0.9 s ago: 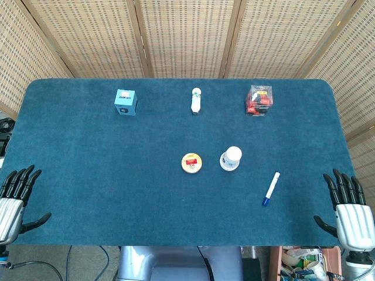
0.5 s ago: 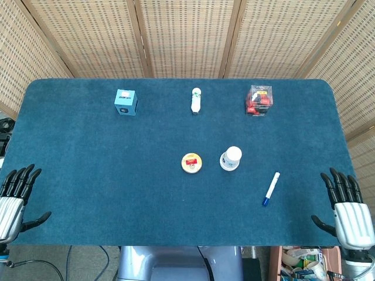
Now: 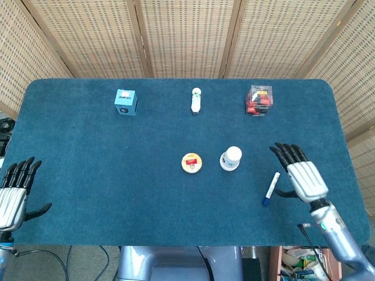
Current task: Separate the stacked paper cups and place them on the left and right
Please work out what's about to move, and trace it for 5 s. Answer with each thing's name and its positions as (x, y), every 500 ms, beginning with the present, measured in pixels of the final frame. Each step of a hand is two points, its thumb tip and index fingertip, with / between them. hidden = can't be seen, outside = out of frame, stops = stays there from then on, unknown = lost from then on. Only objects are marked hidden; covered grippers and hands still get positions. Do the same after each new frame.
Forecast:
white paper cup with flower print: (231, 159) (231, 159) (231, 159) (228, 158) (220, 153) (204, 147) (188, 150) (183, 151) stops
white paper cup with flower print: (230, 160) (230, 160) (230, 160) (227, 159) (219, 154) (202, 148) (186, 151) (180, 152) stops
left robot hand: (52, 204)/(42, 161) (52, 201)/(42, 158) (52, 199)/(43, 157) (52, 197)/(43, 154) (65, 181)/(59, 140) (107, 158)/(108, 129) (146, 153)/(149, 135) (160, 151)/(162, 138) (163, 153)/(167, 144) (165, 153)/(170, 146) (165, 153)/(169, 146)
right robot hand: (275, 190)/(270, 148) (251, 177)/(245, 143) (236, 168)/(231, 143) (231, 165)/(229, 145) (225, 159)/(225, 140) (212, 152)/(215, 133) (196, 153)/(200, 135) (190, 155)/(194, 137) (191, 157)/(195, 139) (193, 157)/(197, 139) (194, 157)/(198, 139)

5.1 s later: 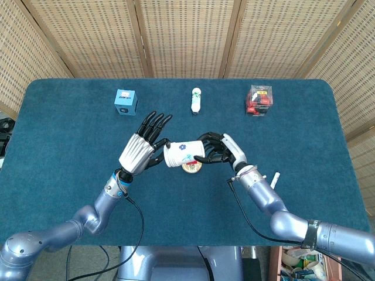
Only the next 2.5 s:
white paper cup with flower print: (186, 153) (197, 145) (224, 141) (248, 146) (260, 145) (267, 142)
white paper cup with flower print: (182, 154) (174, 150) (142, 146) (108, 144) (107, 150) (121, 153)
left robot hand: (165, 153)/(169, 146) (159, 149)/(162, 143) (135, 141)/(139, 134) (106, 137)/(111, 130) (96, 142)/(103, 123) (94, 144)/(105, 108)
right robot hand: (195, 157)/(198, 139) (204, 151)/(208, 133) (229, 146)/(233, 129) (250, 153)/(252, 135) (264, 157)/(263, 130) (272, 160)/(271, 120)

